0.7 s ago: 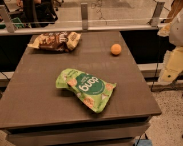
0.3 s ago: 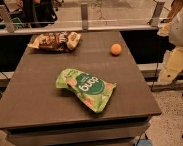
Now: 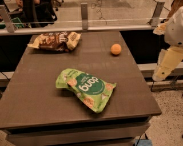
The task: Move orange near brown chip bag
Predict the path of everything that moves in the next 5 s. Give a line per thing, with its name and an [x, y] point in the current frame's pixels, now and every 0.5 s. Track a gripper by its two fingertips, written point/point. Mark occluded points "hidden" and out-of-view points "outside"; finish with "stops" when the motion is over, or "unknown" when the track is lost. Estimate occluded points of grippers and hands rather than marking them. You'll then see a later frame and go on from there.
orange: [116, 49] [116, 49] [116, 49] [116, 49] [116, 49] [116, 49] [116, 48] [116, 46] [114, 44] [113, 44] [103, 41]
robot gripper: [155, 79]/[154, 32] [142, 70]/[142, 29] [132, 64]/[134, 29] [124, 60]/[128, 31] [118, 59]/[123, 34] [114, 58]/[120, 38] [114, 54]/[117, 41] [114, 50]/[115, 42] [112, 49]/[113, 41] [111, 49]/[112, 41] [101, 46]/[103, 38]

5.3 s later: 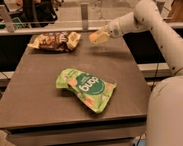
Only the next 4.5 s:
orange: [94, 38] [80, 38] [73, 41] [69, 45] [69, 47] [68, 47] [69, 47] stops
brown chip bag: [56, 42] [55, 42] [51, 42] [47, 42] stops
robot gripper: [92, 42]/[94, 35] [78, 42]/[80, 34] [71, 45]/[73, 37] [68, 49]/[70, 40] [67, 51]/[70, 41] [66, 52]/[69, 42] [67, 53]/[70, 40] [68, 53]/[71, 39] [71, 54]/[78, 34] [82, 51]/[90, 31]

